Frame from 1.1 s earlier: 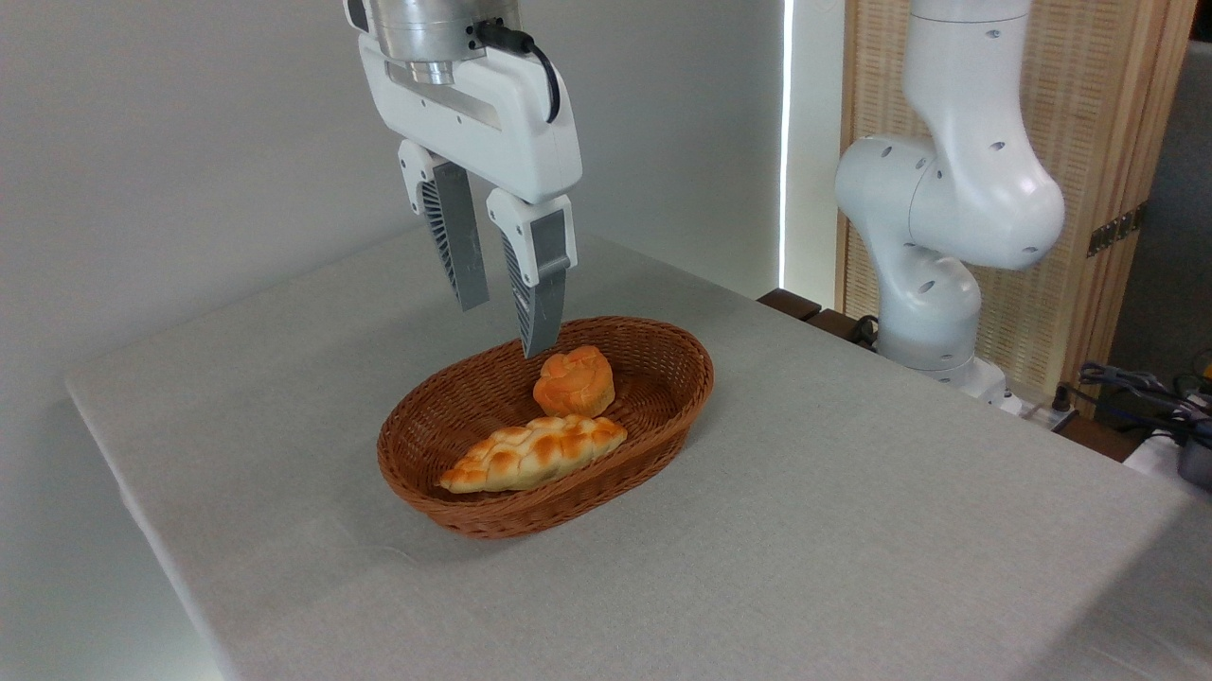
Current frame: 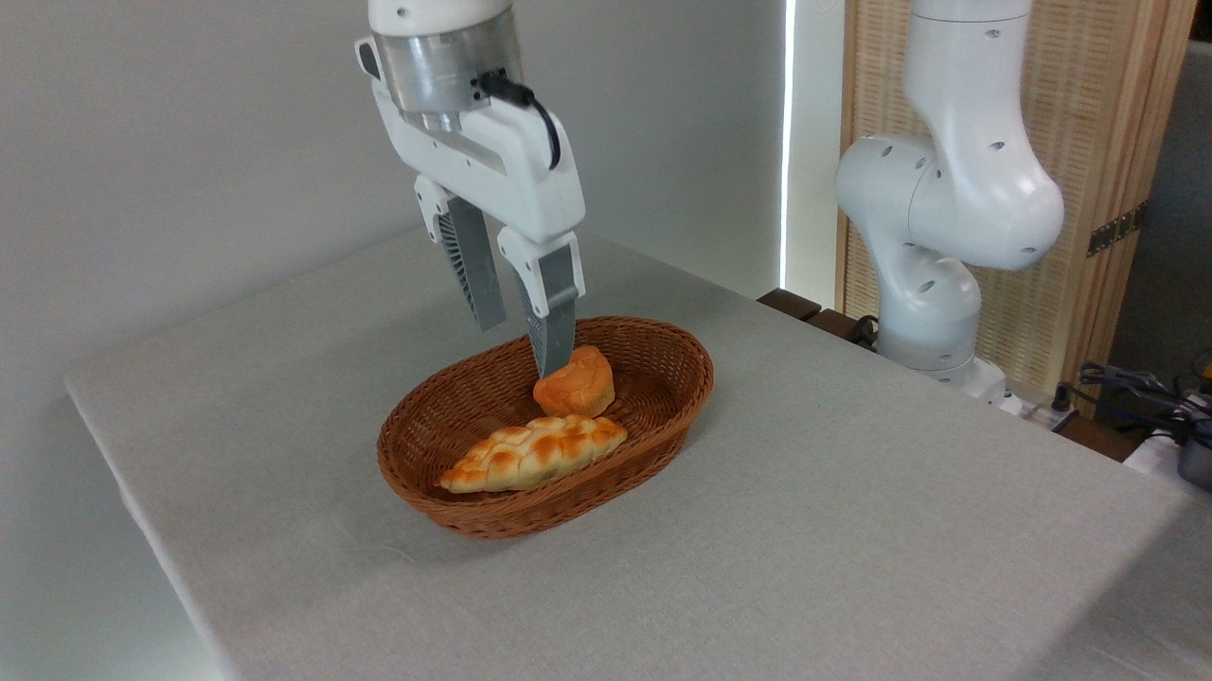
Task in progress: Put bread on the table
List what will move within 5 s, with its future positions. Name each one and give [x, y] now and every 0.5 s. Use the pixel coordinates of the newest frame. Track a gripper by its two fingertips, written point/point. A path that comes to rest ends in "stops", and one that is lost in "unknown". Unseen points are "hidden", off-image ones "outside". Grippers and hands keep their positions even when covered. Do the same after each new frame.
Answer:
long braided bread: [534, 456] [534, 456] [534, 456] [535, 455] [529, 443] [546, 439] [614, 473] [628, 549] [642, 626] stops
robot gripper: [490, 327]/[553, 375] [507, 379]/[556, 424] [523, 430]/[558, 474] [527, 441]/[555, 479] [520, 427]/[544, 459] [534, 419]/[562, 450] [600, 448]/[636, 477] [584, 487]/[636, 533] [568, 526]/[636, 588] [526, 481]/[597, 541] [462, 323]/[528, 371]

